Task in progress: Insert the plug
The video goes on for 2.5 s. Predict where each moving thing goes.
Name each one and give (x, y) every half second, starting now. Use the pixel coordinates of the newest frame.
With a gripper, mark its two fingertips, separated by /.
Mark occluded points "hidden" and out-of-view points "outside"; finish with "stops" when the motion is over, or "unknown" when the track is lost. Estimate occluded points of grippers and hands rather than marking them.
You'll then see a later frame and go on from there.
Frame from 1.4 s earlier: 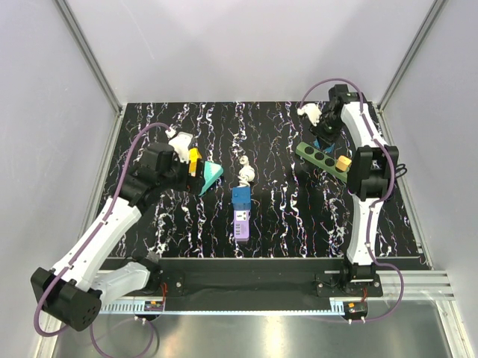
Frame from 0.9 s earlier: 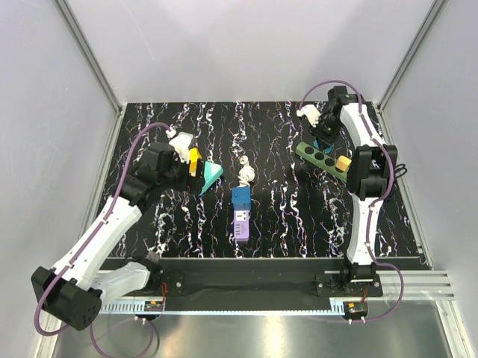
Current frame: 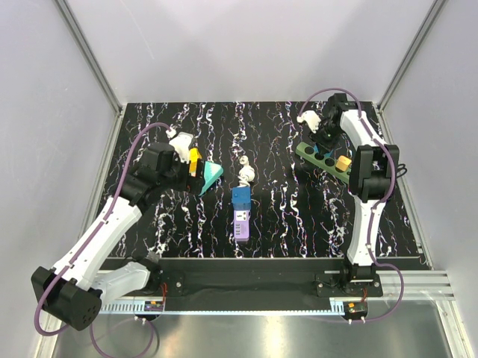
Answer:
robot's right gripper: (321, 154)/(323, 152) (320, 155)/(322, 152) (320, 156)/(321, 154) (319, 156)/(322, 152) (315, 157)/(327, 143) (288, 128)/(310, 116)

